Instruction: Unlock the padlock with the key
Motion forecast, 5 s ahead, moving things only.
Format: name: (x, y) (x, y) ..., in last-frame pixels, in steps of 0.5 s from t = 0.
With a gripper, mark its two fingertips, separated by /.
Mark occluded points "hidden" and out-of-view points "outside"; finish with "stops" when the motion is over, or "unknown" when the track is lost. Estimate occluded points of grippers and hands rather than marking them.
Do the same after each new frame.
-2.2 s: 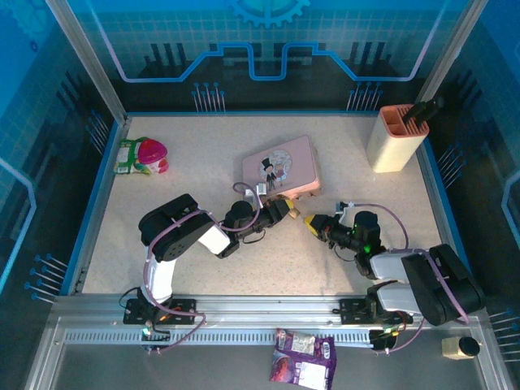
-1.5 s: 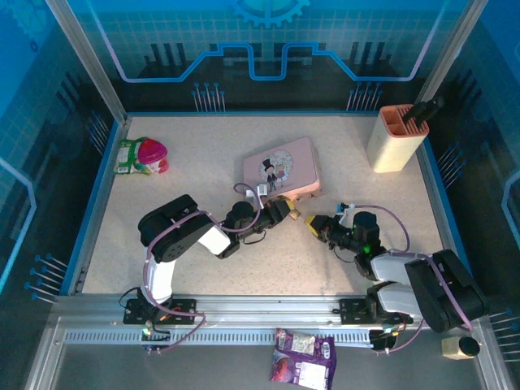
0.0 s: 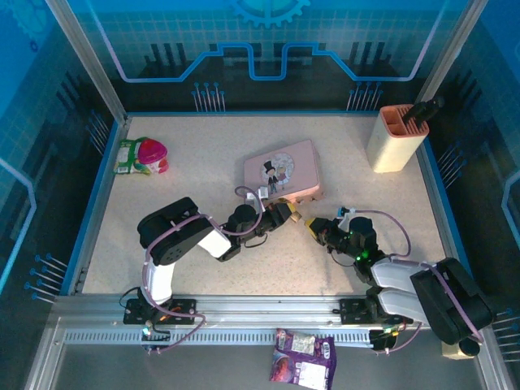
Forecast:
pink tin box: (284, 175) (284, 175) (284, 175) (284, 175) (284, 178) (283, 181) (282, 184) (280, 185) stops
brass padlock: (293, 214) (293, 214) (293, 214) (293, 214) (292, 215) (290, 218) (287, 220) (283, 220) (279, 220) stops
small metal key: (305, 223) (304, 222) (303, 222) (301, 222) (300, 223) (298, 227) (294, 230) (291, 231) (287, 232) stops
robot's left gripper: (294, 208)/(294, 207) (294, 207)/(294, 207) (294, 208)/(294, 207) (293, 207)/(294, 207) (291, 209)/(292, 208) (289, 211)/(290, 211) (287, 214)/(287, 214) (282, 212)/(282, 212) (279, 213)/(279, 213) stops
robot's right gripper: (307, 222)/(307, 223) (303, 224)/(303, 225) (304, 223)/(304, 224) (300, 222)/(301, 222) (298, 221)/(300, 224) (305, 224)/(310, 224) (294, 234)/(299, 230) (291, 236)/(296, 230) (285, 238)/(290, 232) (284, 234)/(287, 229) (284, 234)/(288, 228)

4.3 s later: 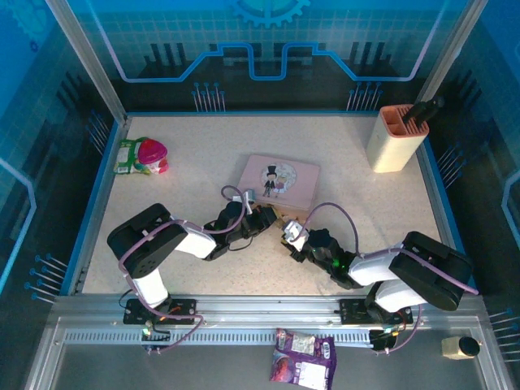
small metal key: (285, 232) (284, 232) (284, 232) (284, 232) (284, 232) (284, 232) (285, 233) (280, 238) (277, 239) stops
robot's left gripper: (277, 213)/(277, 213) (276, 213)/(277, 213) (277, 215)/(278, 215) (277, 215)/(278, 214) (277, 215)/(278, 215) (276, 217)/(279, 214) (272, 217)/(279, 211) (262, 218)/(271, 214) (255, 218)/(267, 216) (242, 210)/(256, 208) (228, 211)/(242, 210)
robot's right gripper: (284, 235)/(289, 229) (284, 233)/(288, 229) (282, 232)/(286, 227) (282, 231)/(285, 227) (284, 229)/(286, 228) (285, 231)/(286, 230) (284, 231)/(285, 231) (282, 238)/(282, 238) (278, 240)/(282, 238) (276, 227)/(282, 225) (271, 228)/(277, 225)

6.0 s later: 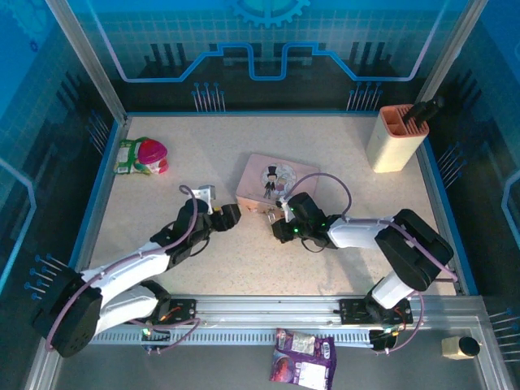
pink tin box: (277, 186) (279, 187) (283, 185) (292, 181) (296, 178) (295, 174) (294, 169) (293, 166) stops
brass padlock: (274, 224) (277, 223) (285, 222) (297, 217) (305, 213) (306, 208) (307, 202) (308, 198) (308, 196) stops
small metal key: (277, 236) (281, 236) (289, 235) (301, 230) (308, 226) (308, 221) (308, 216) (307, 211) (307, 208) (306, 205) (307, 203)
robot's left gripper: (220, 209)/(237, 207) (228, 194)/(246, 192) (233, 190)/(250, 188) (251, 190)/(267, 190) (257, 192)/(273, 193) (264, 196)/(279, 197) (267, 207)/(282, 208) (261, 193)/(279, 193) (263, 187)/(281, 187) stops
robot's right gripper: (274, 229)/(276, 228) (278, 229)/(281, 228) (287, 226)/(289, 225) (300, 221)/(302, 221) (310, 216)/(312, 216) (309, 211)/(311, 210) (308, 204)/(309, 204) (307, 200)/(308, 201) (305, 199)/(307, 200) (306, 195)/(308, 196) (308, 194)/(309, 195)

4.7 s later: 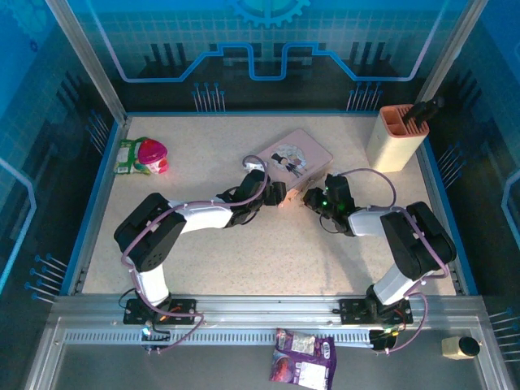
robot's right gripper: (307, 195)/(308, 196) (308, 193)/(309, 194) (307, 190)/(308, 191) (310, 191)/(311, 192) (312, 193)/(314, 195) (316, 196)/(320, 198) (316, 199)/(319, 201) (316, 196)/(321, 198) (309, 197)/(316, 198) (304, 195)/(310, 196) (305, 194)/(306, 195)

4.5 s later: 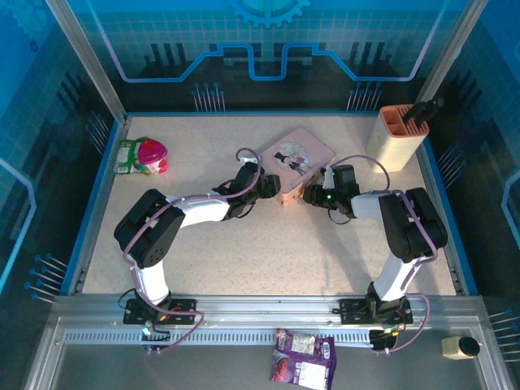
brass padlock: (304, 191) (305, 190) (306, 189) (309, 185) (312, 183) (314, 182) (316, 181) (319, 181) (313, 188) (306, 222) (301, 254)
small metal key: (300, 201) (298, 199) (298, 198) (302, 195) (305, 193) (307, 192) (310, 190) (312, 191) (309, 199) (305, 236) (302, 267)
robot's left gripper: (258, 182)/(275, 181) (258, 182)/(274, 180) (258, 182)/(274, 180) (258, 182)/(274, 180) (258, 182)/(274, 180) (259, 183)/(276, 181) (260, 183)/(277, 181) (260, 183)/(277, 181) (259, 187)/(278, 187) (222, 213)/(241, 218) (213, 218)/(233, 225)
robot's right gripper: (304, 195)/(310, 196) (305, 194)/(306, 195) (307, 193)/(307, 193) (311, 189)/(312, 189) (316, 184)/(316, 184) (318, 183)/(319, 183) (318, 183)/(318, 183) (321, 185)/(321, 185) (318, 184)/(319, 185) (306, 223)/(307, 223) (301, 257)/(302, 257)

